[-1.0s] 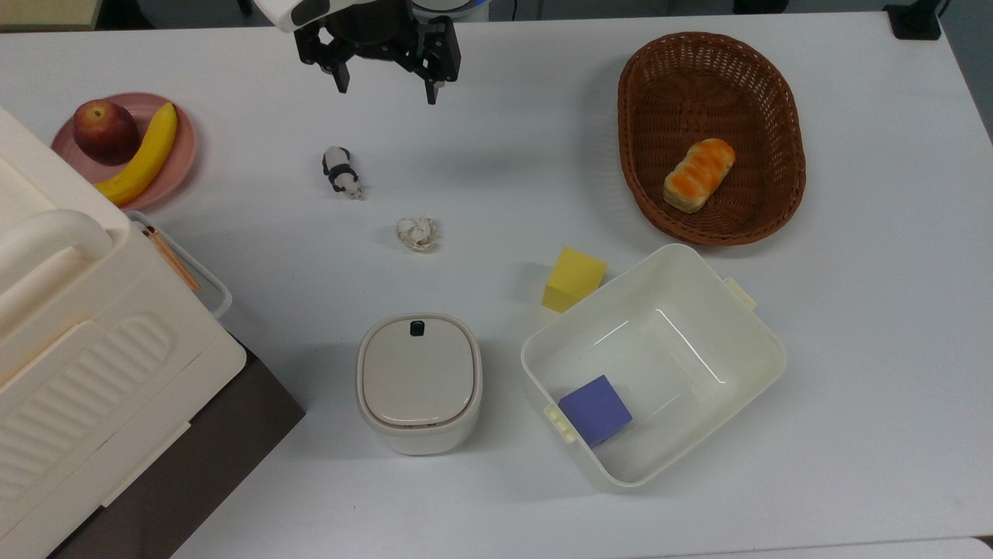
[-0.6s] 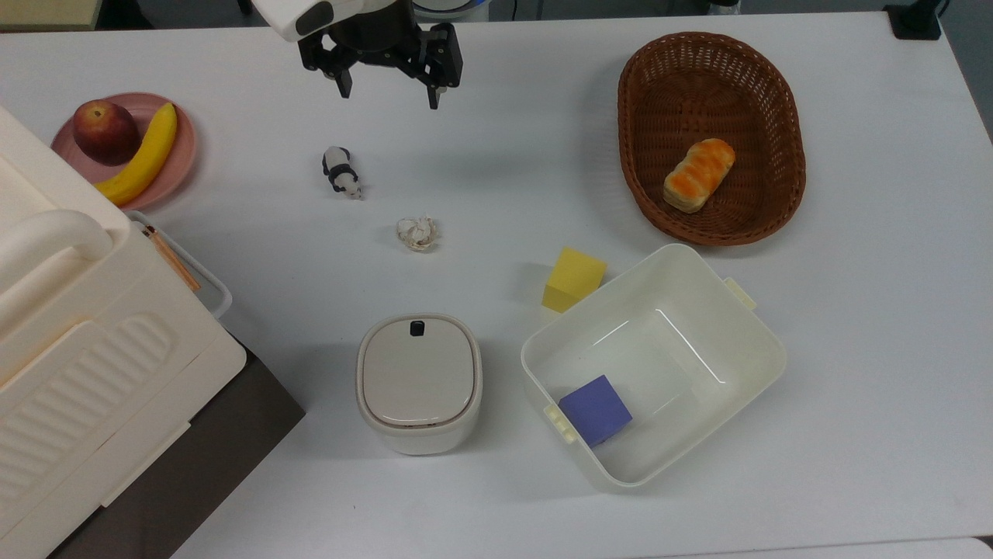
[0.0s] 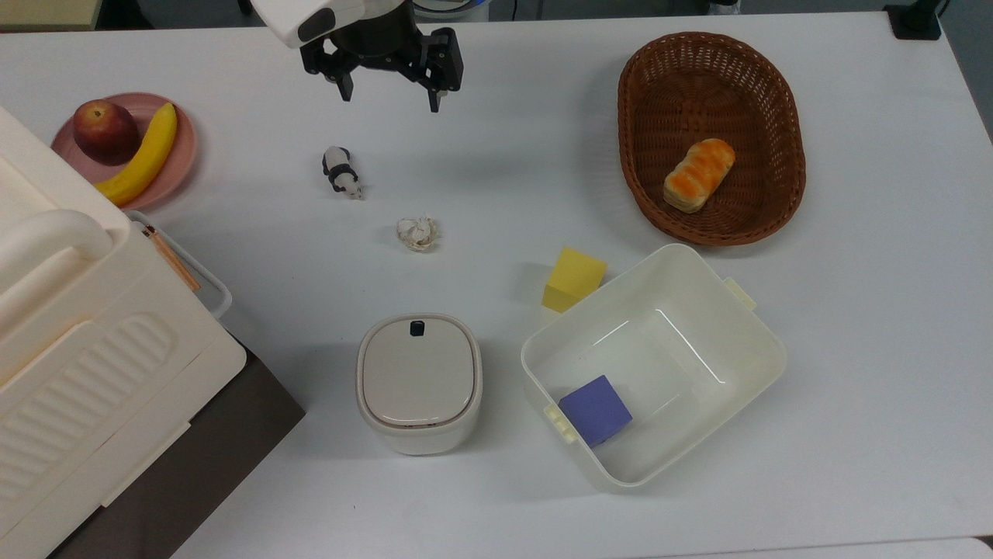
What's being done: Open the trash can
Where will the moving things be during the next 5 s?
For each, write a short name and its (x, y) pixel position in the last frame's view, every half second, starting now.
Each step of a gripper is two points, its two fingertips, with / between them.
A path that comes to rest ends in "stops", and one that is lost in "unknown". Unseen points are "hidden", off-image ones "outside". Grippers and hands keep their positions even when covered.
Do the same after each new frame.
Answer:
gripper: (353, 96)/(433, 106) (353, 108)/(433, 118) (351, 131)/(432, 140) (350, 145)/(431, 153) (353, 202)/(428, 210) (415, 274)/(433, 275) (443, 284)/(444, 284) (443, 338)/(444, 338) (446, 350)/(446, 350) stops

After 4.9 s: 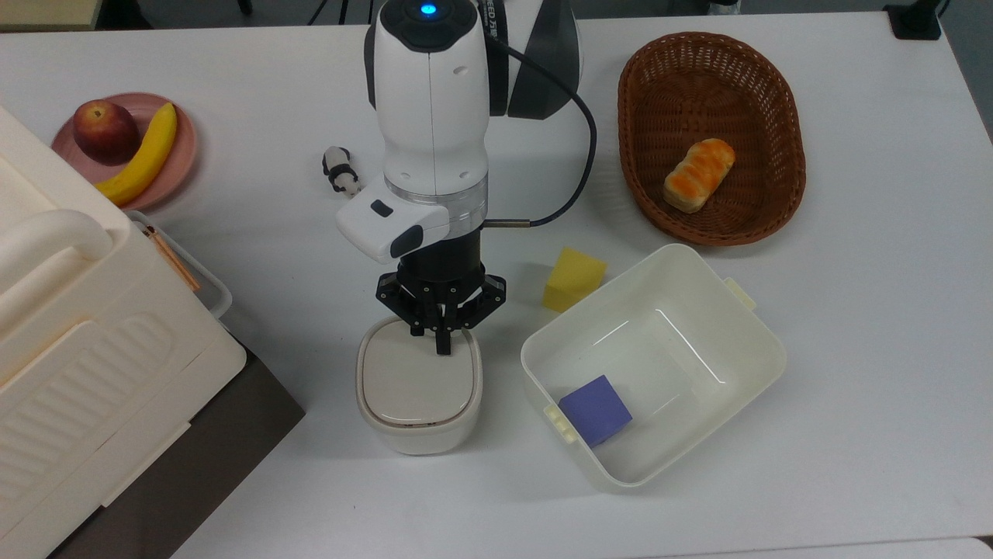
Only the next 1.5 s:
gripper: (445, 350)/(446, 350) (429, 292)/(433, 293) (370, 139)/(431, 145) (342, 113)/(426, 122)

